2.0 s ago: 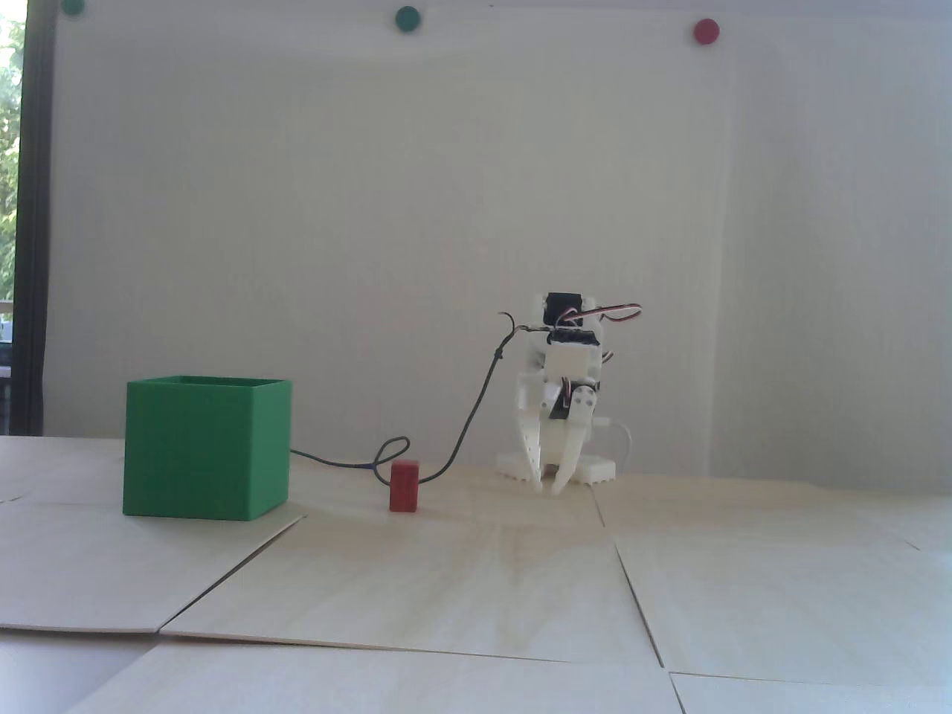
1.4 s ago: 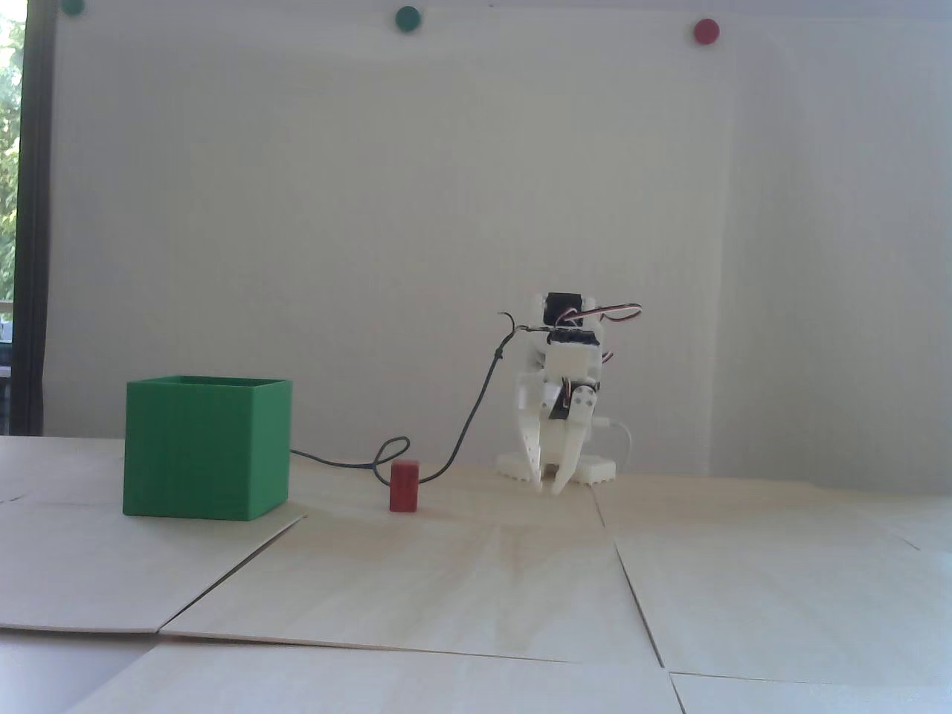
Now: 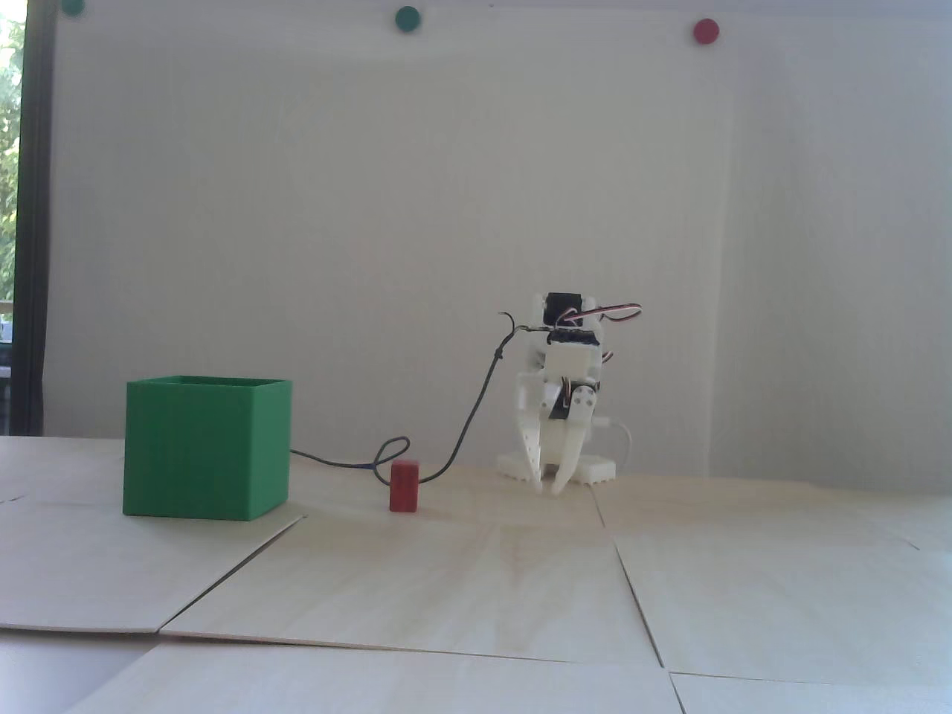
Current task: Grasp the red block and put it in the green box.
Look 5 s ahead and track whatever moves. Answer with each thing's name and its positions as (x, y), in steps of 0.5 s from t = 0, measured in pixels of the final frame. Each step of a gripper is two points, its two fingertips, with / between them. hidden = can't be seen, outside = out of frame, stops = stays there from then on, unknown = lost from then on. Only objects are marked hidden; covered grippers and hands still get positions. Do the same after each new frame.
gripper: (549, 481)/(550, 481) (549, 481)/(550, 481) (549, 481)/(550, 481) (549, 481)/(550, 481) (539, 402)/(539, 402) (460, 405)/(460, 405) (466, 476)/(466, 476) (472, 473)/(472, 473) (441, 449)/(441, 449) (425, 456)/(425, 456) (417, 455)/(417, 455)

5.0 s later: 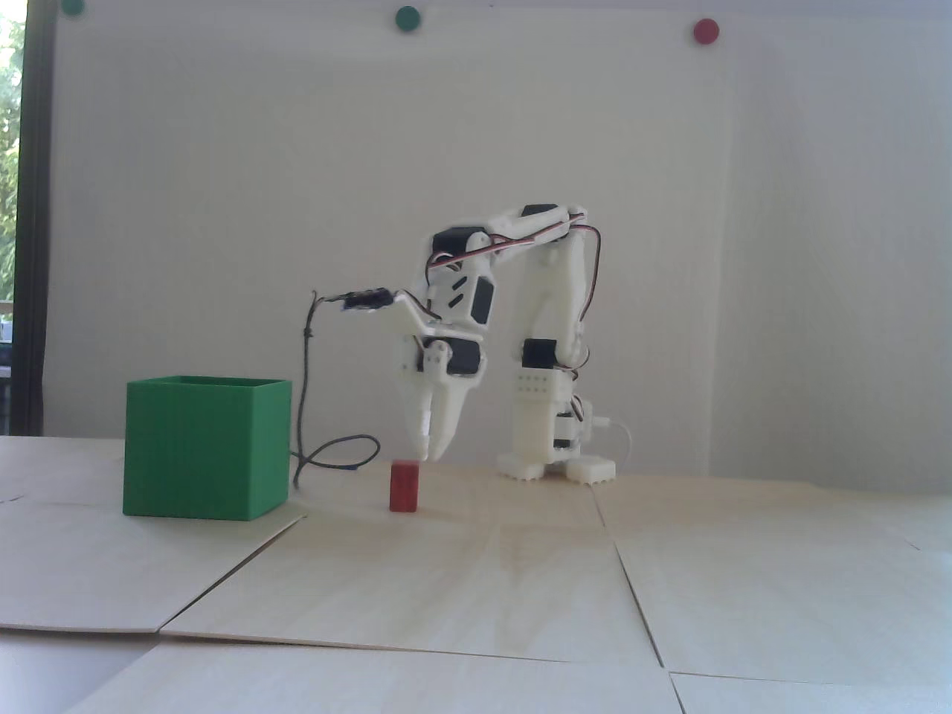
gripper: (417, 455)/(417, 455) (417, 457)/(431, 459) (399, 454)/(450, 462) (386, 452)/(424, 457) (371, 454)/(407, 460) (357, 460)/(387, 464) (376, 465)/(405, 469) (401, 469)/(437, 473) (414, 489)/(455, 495) (414, 489)/(444, 494) (414, 487)/(422, 489)

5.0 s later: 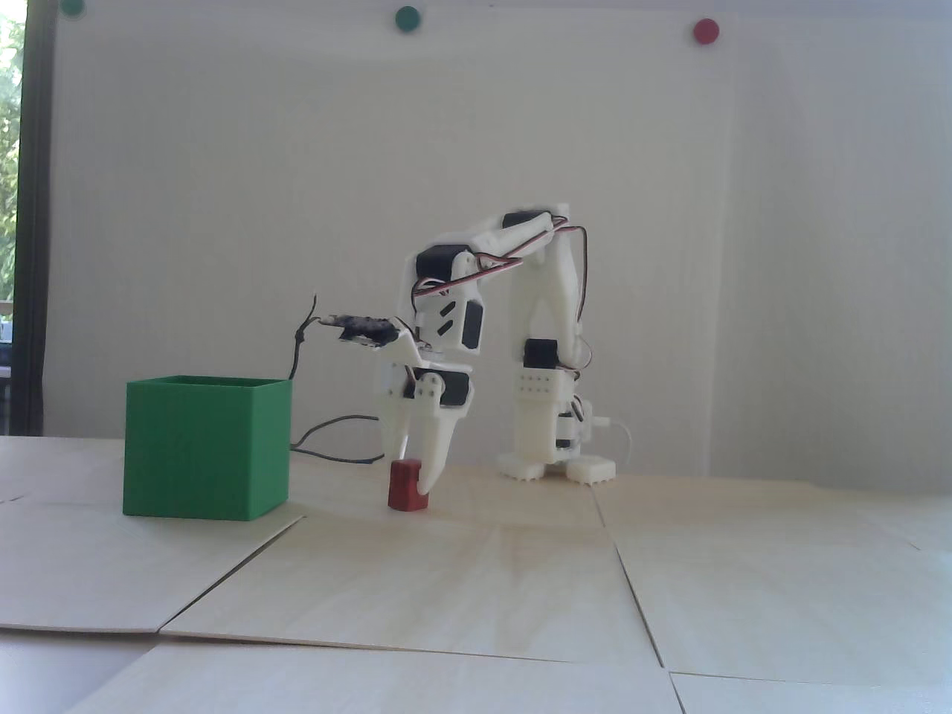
red block: (408, 485) (422, 414) (330, 308) (250, 284) (236, 381) hidden hidden hidden hidden hidden hidden
gripper: (414, 487)/(422, 489) (406, 410)/(411, 410) (307, 304)/(310, 302) (238, 239)/(241, 235) (237, 243)/(242, 237) (325, 328)/(325, 328) (487, 438)/(487, 438) (532, 486)/(532, 486) (542, 486)/(542, 486) stops

